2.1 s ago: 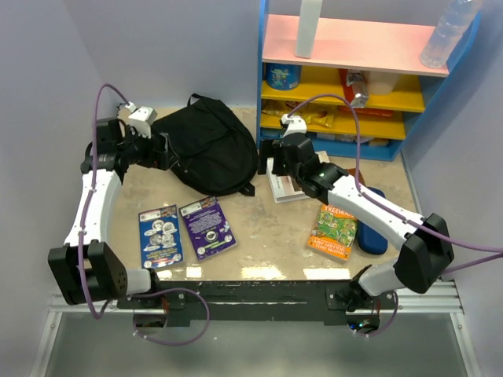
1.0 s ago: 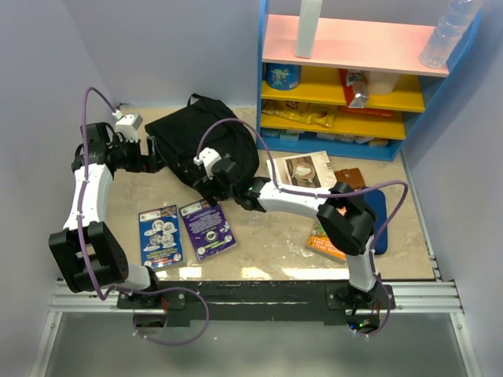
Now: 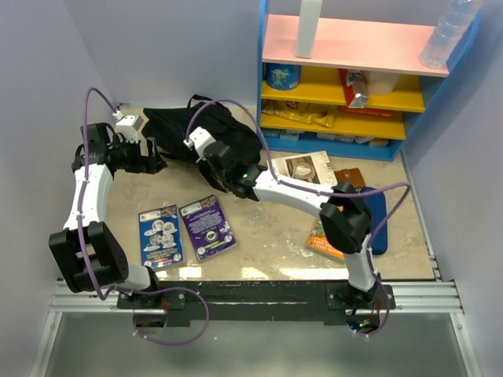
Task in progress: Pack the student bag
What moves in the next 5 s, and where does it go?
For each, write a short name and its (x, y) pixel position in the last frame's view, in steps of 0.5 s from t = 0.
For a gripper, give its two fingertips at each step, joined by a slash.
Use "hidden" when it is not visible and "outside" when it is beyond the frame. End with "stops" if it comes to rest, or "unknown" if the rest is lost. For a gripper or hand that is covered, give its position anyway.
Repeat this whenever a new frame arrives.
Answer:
black backpack: (207, 140) (214, 168) (221, 197) (221, 197) (221, 197) (223, 200) (225, 203) (225, 203) (225, 204) (226, 205) (227, 207)
robot's left gripper: (143, 162)/(165, 164) (137, 144)/(160, 148) (162, 157)/(183, 164) (175, 149)/(195, 158) (188, 162)/(198, 167) (196, 160)/(196, 160) (197, 163)/(197, 163) (197, 165)/(197, 165) (198, 169)/(198, 169) stops
robot's right gripper: (215, 158)/(215, 158) (231, 208)/(231, 207) (227, 248)/(245, 231) (238, 173)/(258, 167) (248, 176)/(264, 172) (238, 166)/(253, 160) (224, 187)/(235, 179) (225, 185)/(232, 180) (226, 184)/(226, 184) (212, 186)/(220, 180) (230, 193)/(241, 184)

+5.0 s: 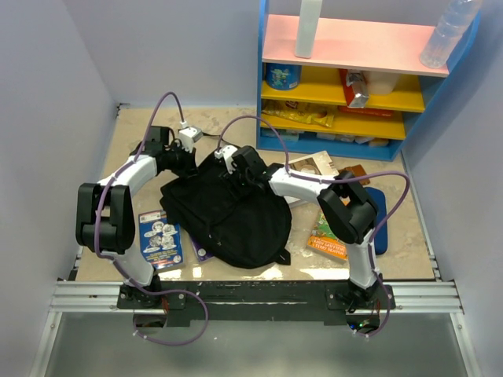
robot's left gripper: (198, 172)/(198, 172) (198, 172)/(198, 172) (198, 172)/(198, 172) (198, 172)/(198, 172) (198, 172)/(198, 172) (198, 172)/(198, 172) (198, 172)/(198, 172) (212, 155)/(222, 167) (229, 181)/(233, 193) (232, 181)/(233, 192) (238, 189)/(238, 189)
robot's right gripper: (230, 193)/(241, 184) (233, 192)/(236, 189) (233, 187)/(233, 187) (228, 193)/(238, 181) (230, 192)/(233, 188) (233, 187)/(233, 187) (228, 172)/(228, 172) (252, 191)/(263, 187) (267, 199)/(270, 198) stops

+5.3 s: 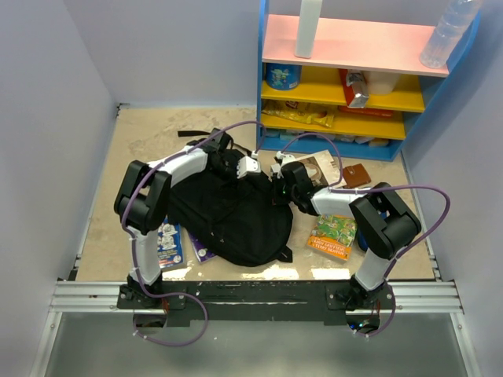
robot's left gripper: (237, 188)/(237, 188) (233, 189)/(233, 189) (229, 187)/(229, 187) (226, 190)/(226, 193) (228, 195)/(227, 198) (236, 201)/(235, 205) (228, 175)/(229, 193) (230, 177)/(230, 195) (232, 177)/(232, 191) (230, 167)/(231, 182) (231, 169)/(230, 185)

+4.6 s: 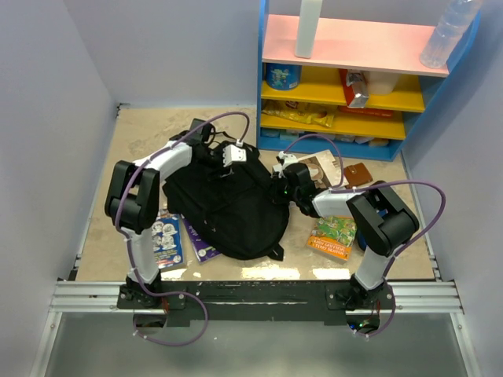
robot's left gripper: (227, 164)/(227, 179) (232, 172)/(231, 187) (235, 167)/(234, 182) (237, 173)/(235, 183) (237, 179)/(236, 184) (235, 185)/(235, 185) (232, 182)/(232, 182) (224, 181)/(224, 181) (203, 199)/(203, 199) (212, 188)/(211, 192) (224, 178)/(223, 183)

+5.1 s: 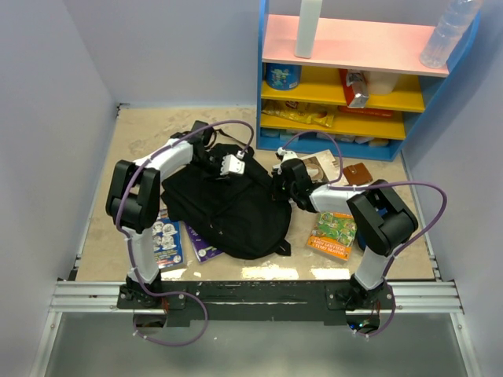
black backpack: (228, 201) (228, 201) (228, 201) (226, 203) (224, 204) (223, 204) (223, 204) (223, 204) (224, 200) (225, 193) (226, 186)
robot's left gripper: (225, 176)/(224, 182) (230, 183)/(228, 189) (232, 186)/(232, 186) (224, 189)/(224, 189) (211, 198)/(211, 198) (217, 189)/(217, 189) (216, 191)/(216, 191) (216, 193)/(216, 193) (216, 193)/(216, 193) (212, 189)/(212, 189) (204, 194)/(204, 194)
robot's right gripper: (269, 192)/(269, 192) (269, 193)/(269, 193) (269, 193)/(269, 193) (270, 194)/(270, 194) (266, 188)/(266, 188) (253, 181)/(266, 181) (234, 190)/(245, 191) (234, 185)/(240, 186) (238, 183)/(238, 183) (237, 169)/(237, 169) (242, 162)/(242, 162)

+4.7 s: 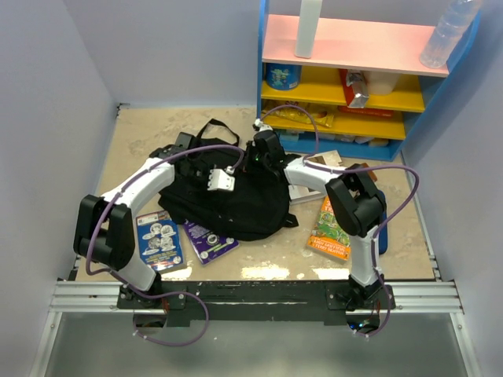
robot's left gripper: (208, 189)/(208, 189) (199, 197)/(199, 197) (198, 203)/(198, 203) (200, 200)/(200, 200) (199, 201)/(199, 201) (202, 159)/(202, 160) (210, 177)/(211, 180) (211, 173)/(222, 192) (223, 189)/(223, 189) (238, 179)/(238, 179) (203, 177)/(208, 182)
robot's right gripper: (241, 165)/(241, 165) (240, 157)/(240, 157) (237, 152)/(250, 152) (207, 166)/(212, 164) (229, 187)/(230, 186) (248, 191)/(251, 190) (256, 199)/(259, 199) (255, 199)/(258, 198) stops

